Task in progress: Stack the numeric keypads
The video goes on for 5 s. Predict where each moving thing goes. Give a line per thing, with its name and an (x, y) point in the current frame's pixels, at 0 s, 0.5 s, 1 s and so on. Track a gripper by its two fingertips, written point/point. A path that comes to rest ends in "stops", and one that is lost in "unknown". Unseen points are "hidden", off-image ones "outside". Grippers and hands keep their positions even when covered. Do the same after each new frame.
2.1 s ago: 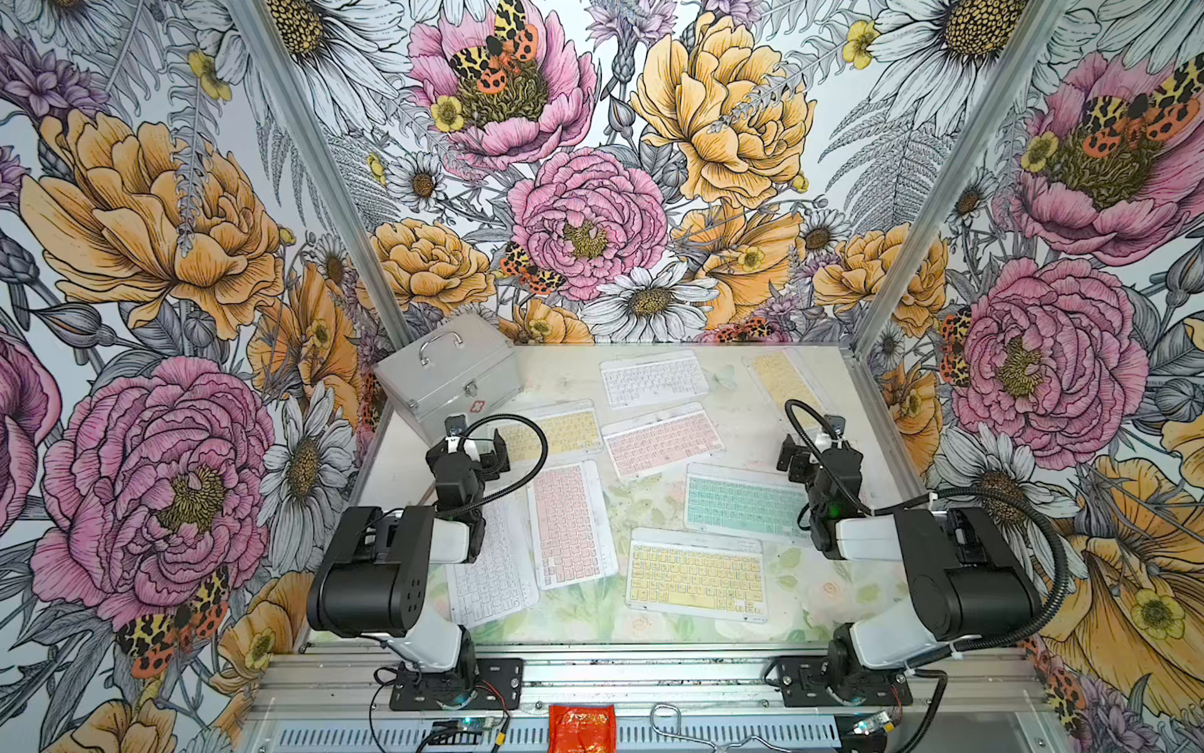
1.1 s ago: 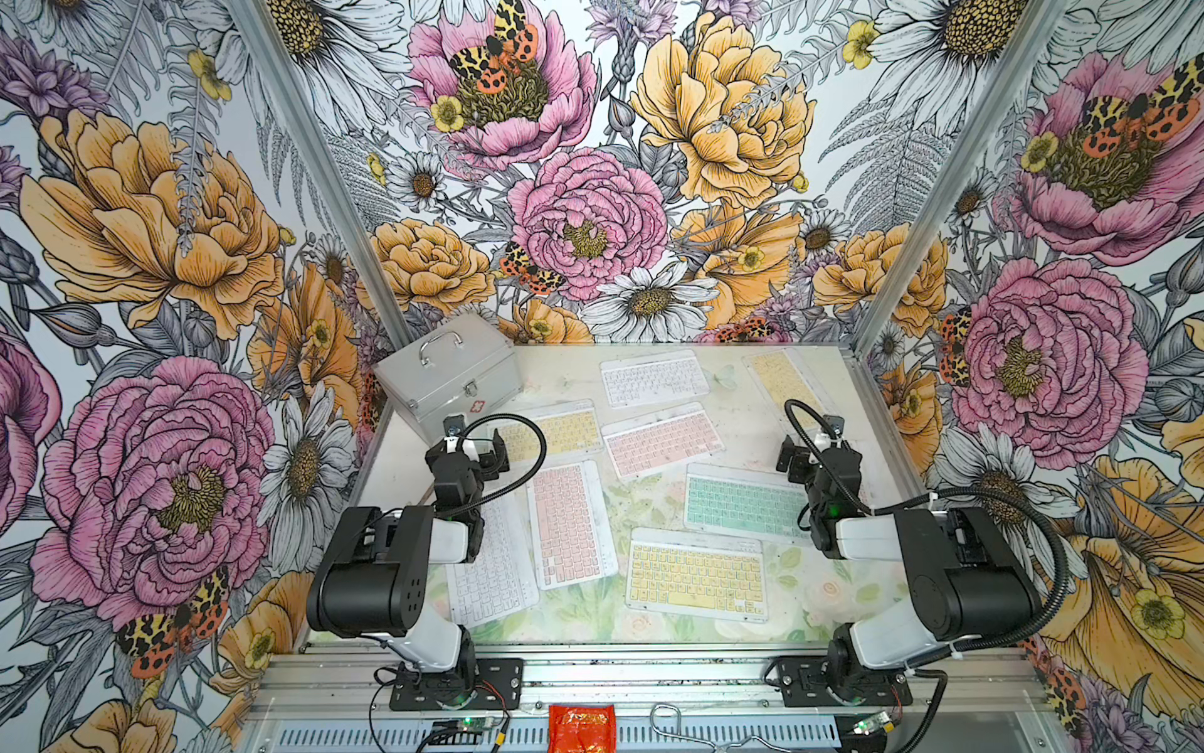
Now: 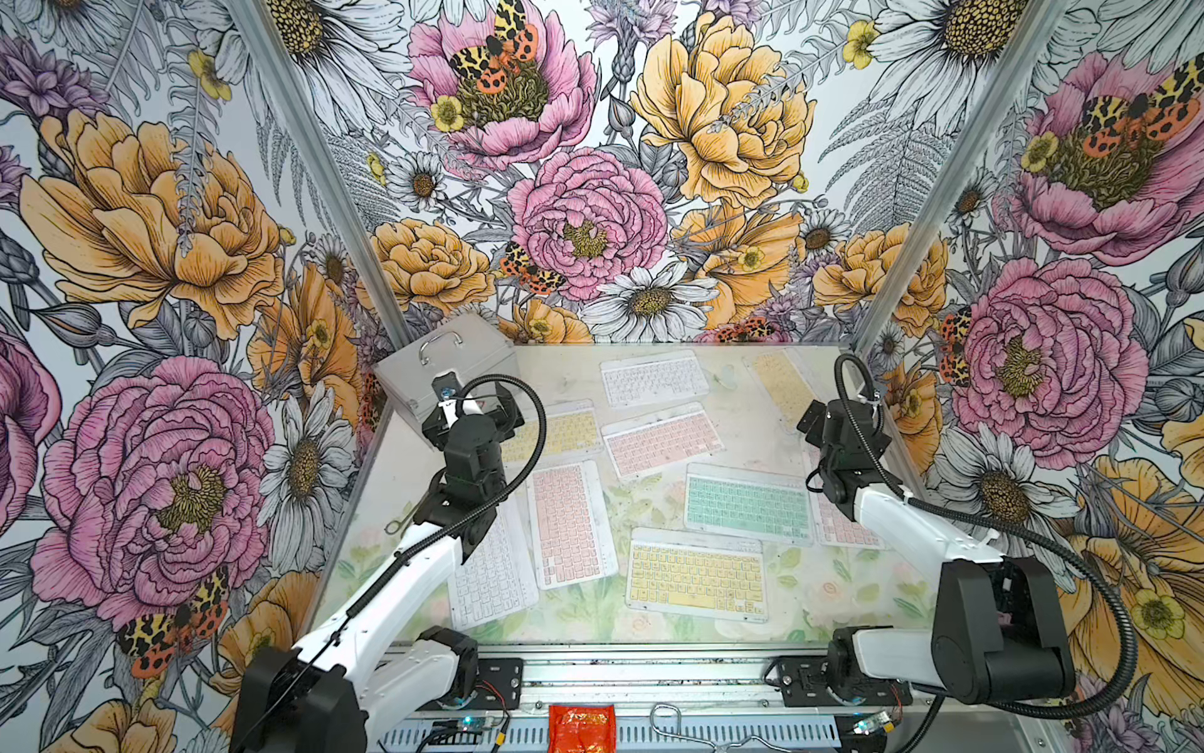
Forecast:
mint green keyboard: (747, 503) (747, 503) (747, 503) (747, 503) (743, 503) (734, 502) (722, 501) (719, 500) (717, 499) (718, 494) (720, 488)
robot's left gripper: (444, 404)/(497, 384) (545, 432)/(590, 419) (677, 462)/(718, 457) (684, 482)/(723, 476) (677, 487)/(716, 480) (657, 483)/(694, 473) (650, 480)/(687, 468) stops
robot's right gripper: (821, 407)/(868, 431) (790, 440)/(833, 464) (777, 478)/(818, 503) (773, 493)/(813, 519) (771, 494)/(811, 520) (744, 487)/(785, 510) (749, 457)/(787, 479) (742, 450)/(777, 472) stops

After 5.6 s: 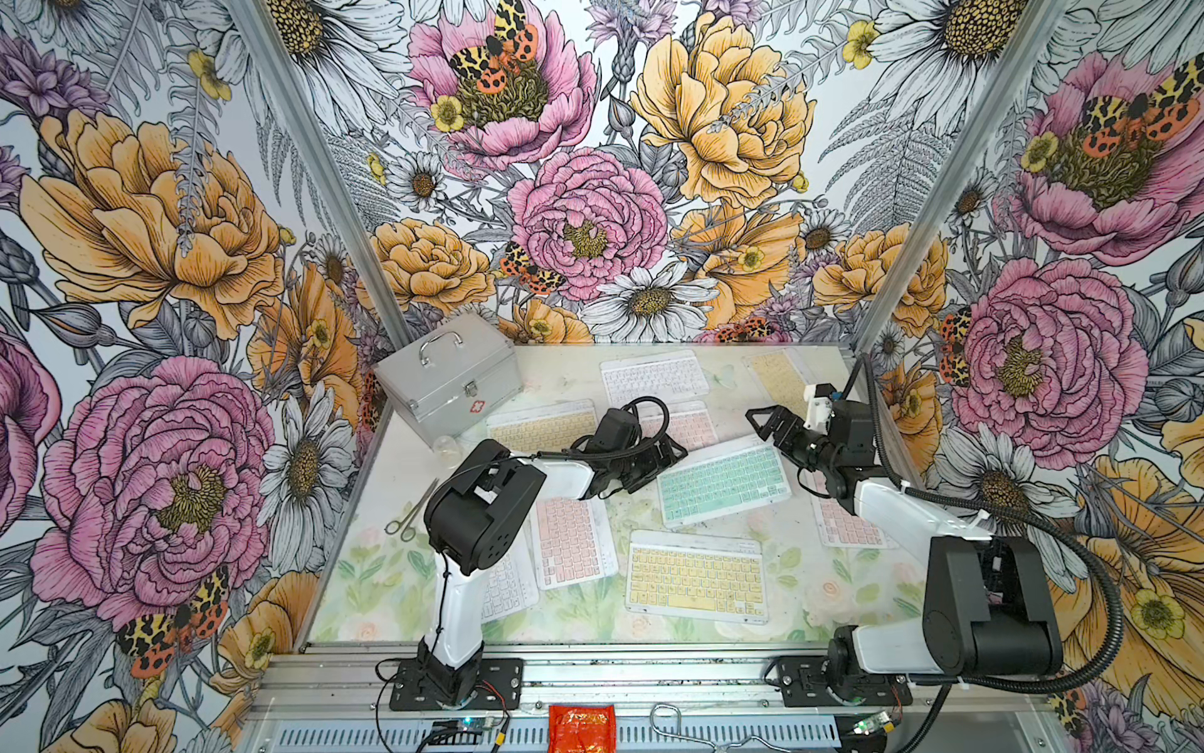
mint green keyboard: (722, 482) (729, 492) (736, 503) (736, 503) (736, 503) (725, 499) (715, 495) (709, 492) (710, 492) (711, 490) (709, 482)
robot's right gripper: (746, 413)/(771, 434) (738, 389)/(757, 408) (718, 408)/(731, 432) (766, 442)/(794, 474) (768, 483)/(802, 516) (738, 472)/(772, 500) (740, 451)/(771, 476) (734, 437)/(761, 462) (735, 435)/(760, 460) (739, 431)/(762, 454) (736, 420)/(760, 439)

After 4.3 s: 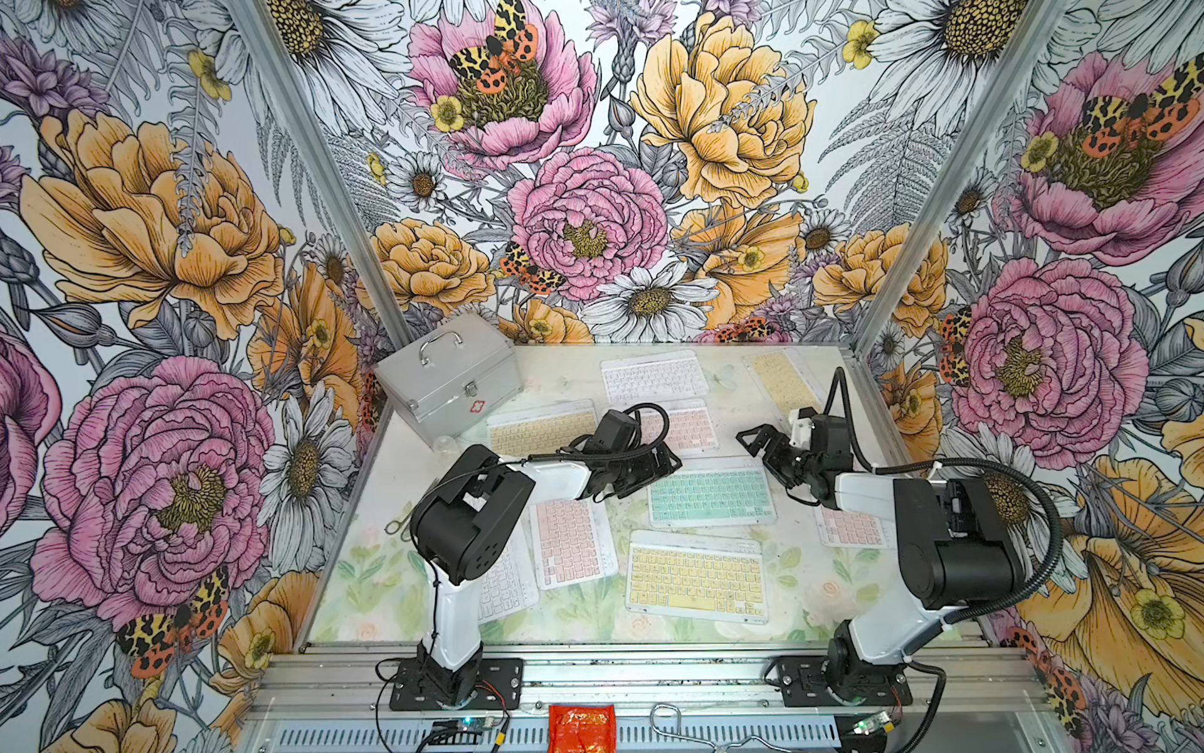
mint green keyboard: (711, 493) (710, 485) (708, 473) (702, 464) (693, 467) (694, 474) (704, 478) (704, 472) (700, 463) stops
robot's left gripper: (646, 483)/(680, 466) (646, 480)/(679, 461) (646, 480)/(677, 458) (647, 479)/(676, 455) (653, 480)/(680, 455) (654, 480)/(681, 456) (654, 480)/(681, 456) (654, 480)/(681, 456) (650, 488)/(676, 461) (680, 496)/(700, 466) (688, 504)/(700, 469)
robot's right gripper: (737, 436)/(761, 459) (738, 424)/(762, 444) (730, 405)/(752, 421) (721, 381)/(735, 398) (707, 405)/(717, 432) (715, 424)/(731, 445) (722, 433)/(737, 447) (726, 431)/(741, 444) (715, 413)/(730, 427) (713, 407)/(727, 421) (718, 399)/(730, 414)

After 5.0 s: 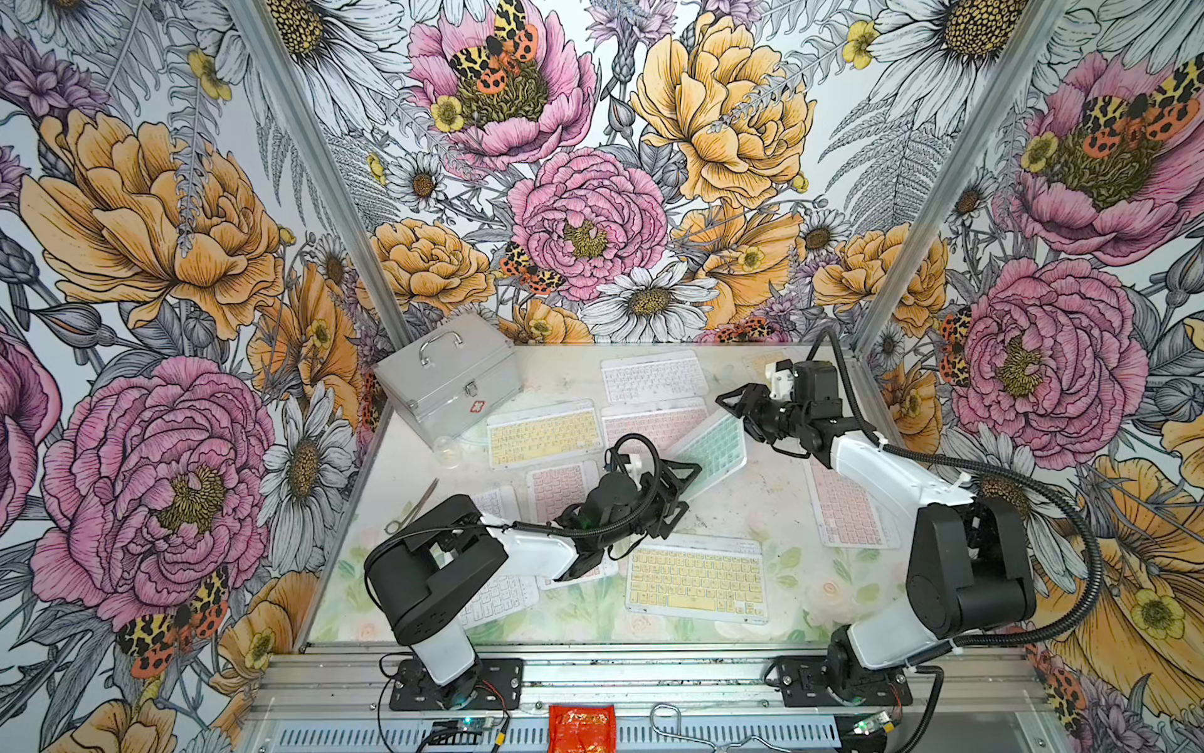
mint green keyboard: (702, 457) (690, 473) (679, 488) (679, 488) (679, 488) (680, 488) (681, 489) (686, 475) (685, 461) stops
robot's left gripper: (688, 504)/(700, 469) (689, 500)/(693, 461) (629, 475)/(648, 440) (620, 492)/(651, 463) (613, 492)/(645, 465) (618, 483)/(650, 457) (618, 479)/(650, 454) (623, 475)/(652, 448) (625, 474)/(653, 446) stops
robot's right gripper: (718, 399)/(730, 414) (721, 383)/(730, 397) (721, 424)/(740, 443) (712, 441)/(740, 463) (703, 434)/(730, 454) (702, 431)/(727, 450) (706, 433)/(728, 453) (712, 408)/(732, 425) (705, 384)/(719, 402) (714, 378)/(723, 402) (697, 394)/(704, 421)

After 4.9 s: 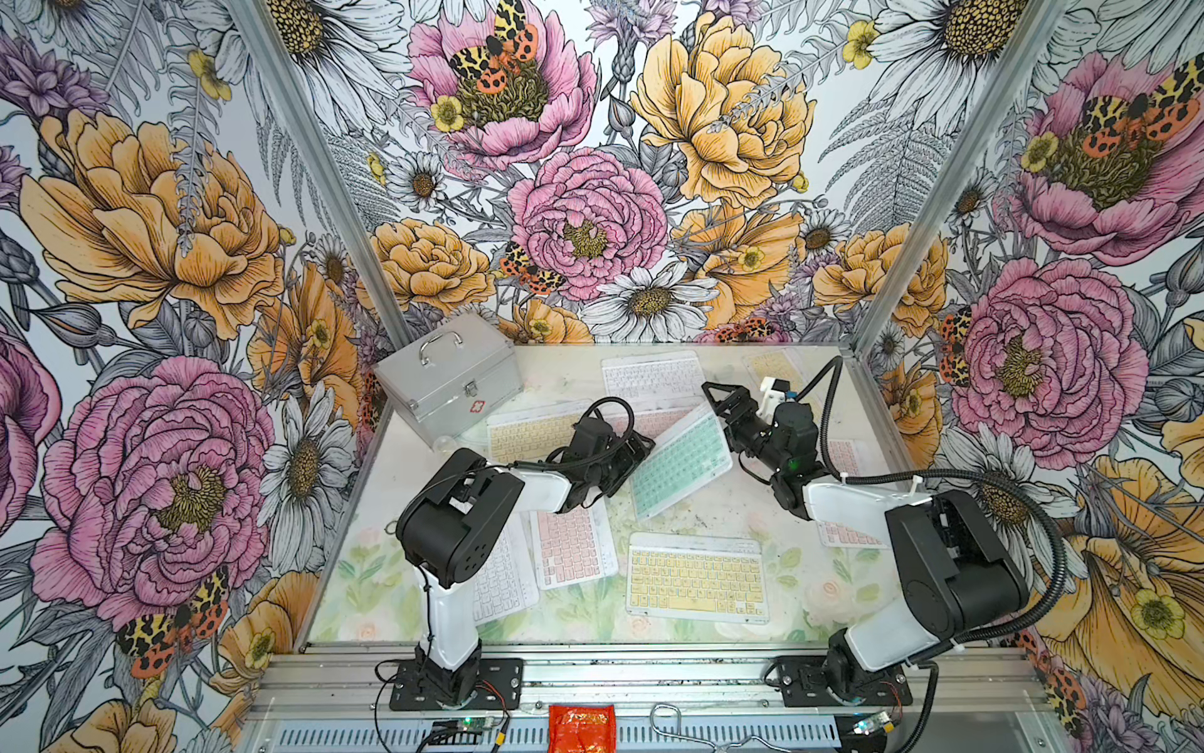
mint green keyboard: (681, 463) (679, 473) (680, 479) (681, 483) (682, 478) (674, 422) (655, 404) (656, 409) (657, 414) (658, 421) (660, 427)
robot's left gripper: (629, 474)/(655, 446) (636, 478)/(661, 450) (637, 479)/(662, 450) (637, 479)/(662, 450) (632, 483)/(658, 453) (589, 441)/(617, 411) (586, 431)/(617, 405) (597, 434)/(628, 409) (599, 438)/(631, 413) stops
robot's right gripper: (705, 385)/(712, 412) (702, 404)/(713, 429) (706, 426)/(717, 441) (715, 430)/(717, 431) (713, 426)/(714, 427) (701, 361)/(702, 362) (675, 349)/(676, 350) (679, 359)/(681, 360) (684, 366)/(688, 369) (687, 357)/(702, 368) (704, 403)/(735, 419)

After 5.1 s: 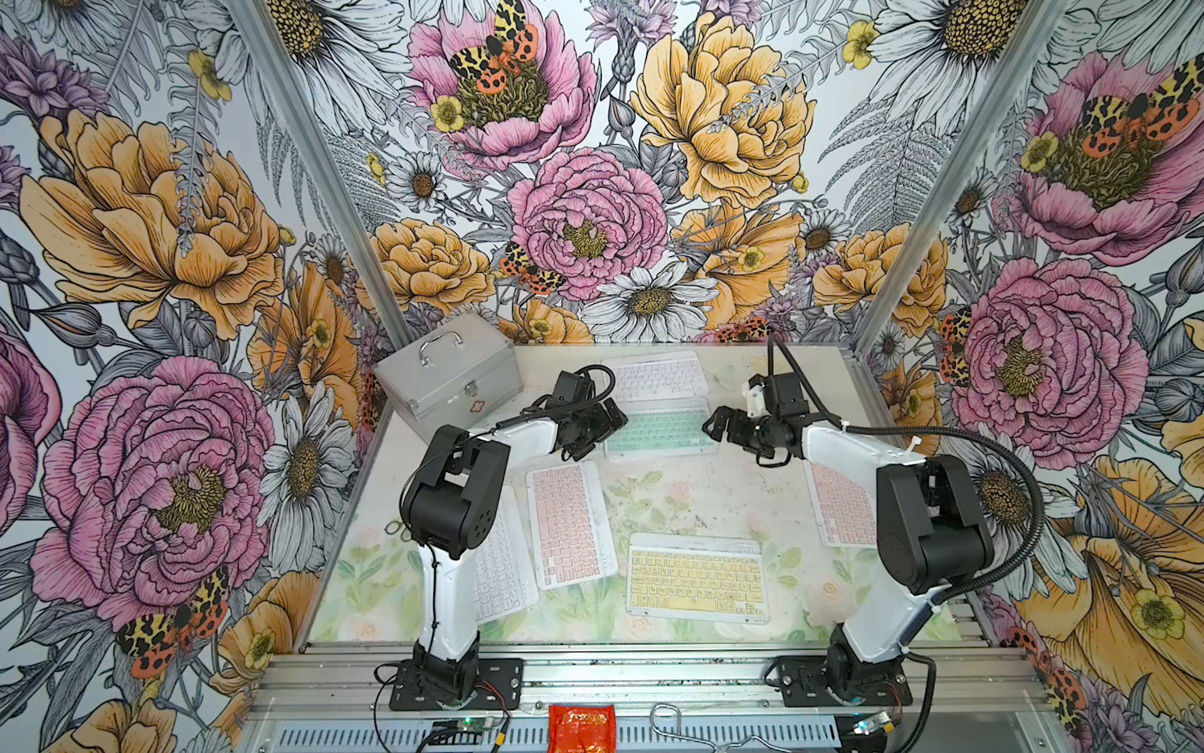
yellow keyboard: (696, 574) (696, 574) (696, 574) (696, 574) (696, 574) (696, 574) (694, 575) (690, 577) (690, 569) (691, 558) (692, 550)
robot's left gripper: (596, 444)/(627, 420) (599, 445)/(631, 421) (602, 445)/(633, 422) (606, 447)/(638, 424) (602, 475)/(639, 455) (629, 519)/(671, 506) (631, 533)/(674, 520) (622, 536)/(665, 523) (614, 556)/(660, 546) (620, 552)/(667, 542) (633, 503)/(675, 487)
robot's right gripper: (705, 428)/(741, 441) (708, 466)/(751, 472) (712, 453)/(756, 455) (713, 451)/(756, 453) (722, 467)/(766, 477) (733, 529)/(777, 548) (714, 527)/(756, 550) (711, 522)/(751, 546) (709, 520)/(749, 543) (709, 518)/(749, 541) (719, 489)/(756, 516)

